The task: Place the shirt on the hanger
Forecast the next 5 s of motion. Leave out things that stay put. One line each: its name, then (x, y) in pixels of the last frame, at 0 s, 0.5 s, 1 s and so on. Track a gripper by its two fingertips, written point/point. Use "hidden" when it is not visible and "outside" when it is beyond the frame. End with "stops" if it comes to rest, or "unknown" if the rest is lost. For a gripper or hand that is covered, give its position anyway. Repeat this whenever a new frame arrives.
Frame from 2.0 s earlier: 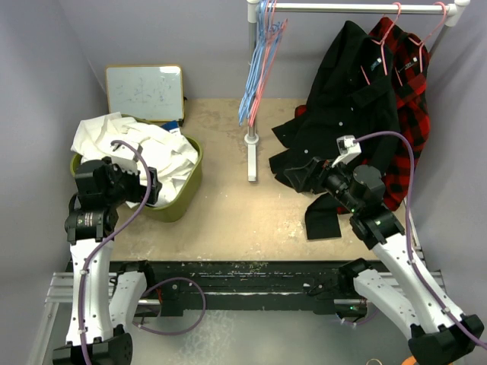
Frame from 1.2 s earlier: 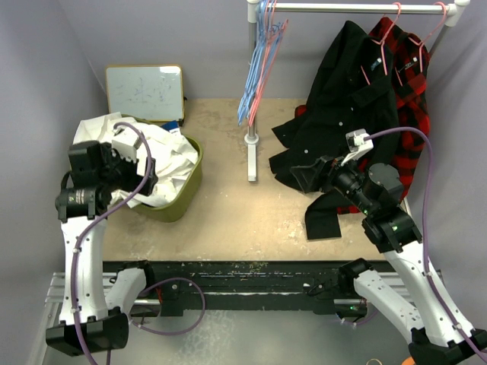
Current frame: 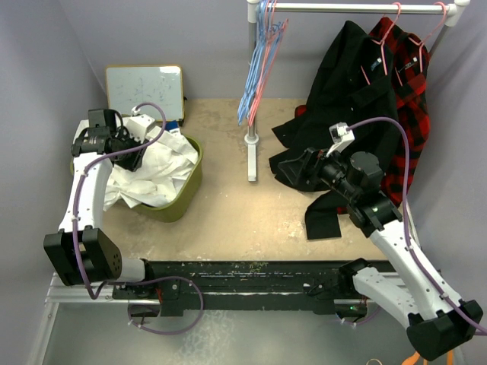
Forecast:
white shirt: (141, 163) (143, 162) (152, 169) (156, 176) (151, 175) (149, 172) (174, 169) (143, 187) (141, 184) (141, 183) (145, 169)
robot's left gripper: (133, 160)/(141, 165) (139, 147)/(139, 147) (102, 83)/(104, 84) (125, 105)/(150, 130) (202, 177)/(204, 208) (190, 189)/(190, 211) (193, 148)/(193, 148) (141, 168)/(141, 168) (131, 165)/(131, 165) (132, 164)/(132, 164) (127, 148)/(127, 148)
robot's right gripper: (280, 163)/(301, 157) (282, 164)/(303, 158) (259, 156)/(277, 138) (239, 169)/(257, 143) (259, 183)/(280, 164) (269, 185)/(291, 170) (265, 184)/(288, 165) (232, 149)/(249, 118) (198, 185)/(199, 151) (181, 195)/(179, 173) (181, 161)/(181, 161)

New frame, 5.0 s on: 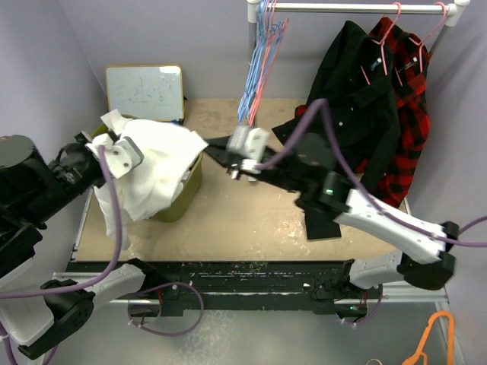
white shirt: (145, 169) (190, 152) (224, 202) (225, 207) (226, 204) (225, 204) (226, 201) (226, 181) (226, 174) (226, 177) (225, 198)
robot's left gripper: (125, 135)/(125, 135) (198, 99)/(198, 99) (250, 169)/(250, 169) (235, 178)/(243, 199) (220, 206)/(220, 233) (231, 210)/(236, 233) (236, 222)/(236, 222) (200, 181)/(200, 181) (151, 78)/(151, 78) (187, 135)/(187, 135) (202, 174)/(202, 174)
robot's right gripper: (193, 139)/(193, 139) (273, 84)/(273, 84) (275, 167)/(276, 166) (289, 181)/(290, 181) (295, 183)/(295, 183) (297, 185)/(298, 185) (301, 191)/(301, 191) (291, 147)/(291, 147) (308, 42)/(309, 42) (290, 113)/(290, 113) (268, 191)/(268, 191)

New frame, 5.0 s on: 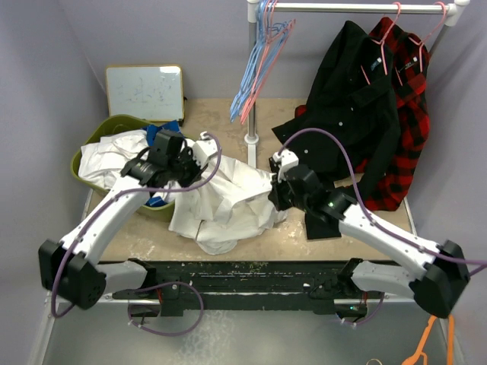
pink wire hanger: (267, 65) (268, 67) (267, 67) (268, 67) (268, 67) (268, 67) (269, 66) (271, 65) (277, 65) (277, 64) (283, 62)
pink wire hanger: (264, 65) (265, 65) (265, 65) (266, 65) (266, 65) (266, 65) (266, 65) (268, 65) (275, 65) (275, 64) (280, 62)
bunch of blue hangers: (256, 64) (257, 65) (258, 65) (259, 65) (259, 65) (259, 65) (258, 65) (261, 65) (263, 65) (264, 65) (268, 65)
robot's left gripper: (200, 177)/(200, 177) (209, 156)/(209, 156) (200, 154)/(217, 173) (174, 161)/(197, 177) (150, 161)/(177, 171) (152, 163)/(178, 173) stops
robot's right gripper: (270, 196)/(270, 195) (273, 177)/(273, 177) (272, 146)/(291, 142) (282, 93)/(296, 93) (274, 81)/(287, 81) (267, 85)/(280, 85) (262, 86)/(273, 86) (267, 88)/(274, 88) (275, 88)/(280, 88) (276, 86)/(276, 86) (280, 76)/(281, 76)

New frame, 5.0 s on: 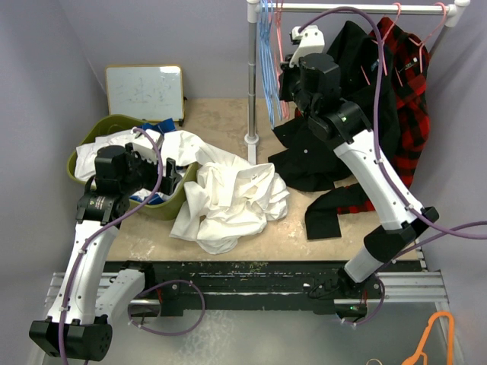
bunch of blue hangers: (268, 65) (265, 65) (266, 65) (264, 65) (262, 65) stops
robot's right gripper: (282, 76)/(282, 76) (286, 84)/(293, 83) (304, 68)/(325, 70) (285, 80)/(300, 79) (277, 83)/(291, 82) (275, 88)/(286, 87) (277, 92)/(291, 91) (253, 97)/(267, 95) (258, 96)/(272, 95) (266, 100)/(280, 99) (271, 92)/(283, 90)

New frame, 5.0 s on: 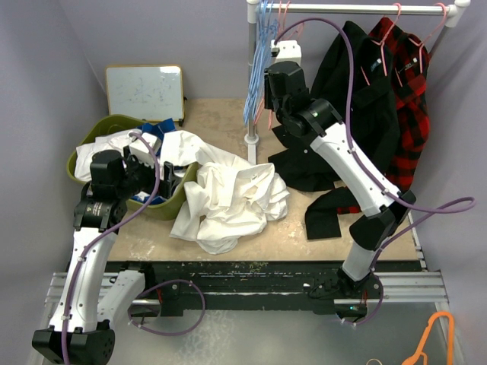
pink wire hanger: (284, 65) (286, 65) (297, 64) (305, 65) (309, 86) (326, 157) (319, 191) (305, 209) (289, 216) (271, 197) (251, 179)
pink wire hanger: (275, 65) (273, 67) (281, 79) (286, 92) (289, 172) stops
robot's left gripper: (154, 167)/(180, 178) (154, 167)/(180, 178) (158, 168)/(182, 180) (172, 169)/(192, 188) (179, 180)/(194, 202) (213, 178)/(227, 200) (227, 180)/(240, 189) (230, 188)/(239, 194) (229, 184)/(229, 184) (228, 184)/(228, 184) (229, 170)/(229, 170)
robot's right gripper: (272, 92)/(283, 91) (278, 88)/(279, 88) (292, 78)/(292, 78) (302, 83)/(303, 83) (310, 105)/(310, 105) (327, 189)/(327, 189) (324, 216)/(324, 216) (315, 232)/(315, 232) (303, 240)/(303, 240) (281, 214)/(281, 214) (256, 199)/(257, 199)

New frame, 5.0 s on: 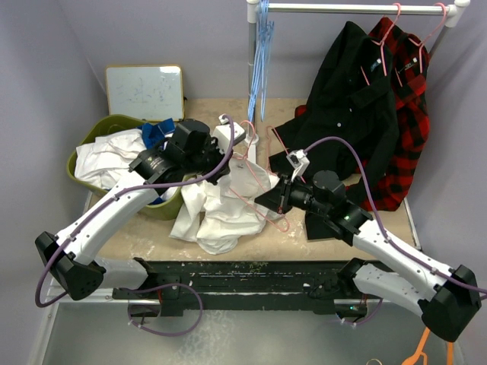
pink wire hanger: (251, 179) (248, 175) (249, 182) (248, 183) (247, 185) (247, 185) (249, 183) (249, 167) (249, 155) (245, 155) (240, 155)
green laundry basket: (134, 167) (134, 167) (134, 167) (134, 167) (134, 167) (134, 167) (130, 169) (120, 173) stops
bunch of blue hangers: (260, 65) (263, 65) (270, 67) (270, 67) (268, 66) (267, 65) (265, 65) (263, 65) stops
robot's left gripper: (229, 170)/(229, 170) (221, 163)/(234, 183) (203, 139)/(207, 168) (227, 149)/(220, 172) (236, 153)/(228, 173) (238, 158)/(234, 170) (244, 174)/(243, 175) (239, 159)/(239, 159) (239, 146)/(239, 147) (235, 148)/(235, 149) (223, 147)/(223, 148)
robot's right gripper: (256, 198)/(256, 198) (251, 194)/(251, 194) (253, 200)/(253, 200) (251, 202)/(251, 202) (250, 204)/(250, 204) (250, 204)/(250, 204) (253, 203)/(253, 203) (268, 193)/(284, 183) (280, 197)/(297, 193) (268, 188)/(276, 186) (284, 183)/(285, 183)

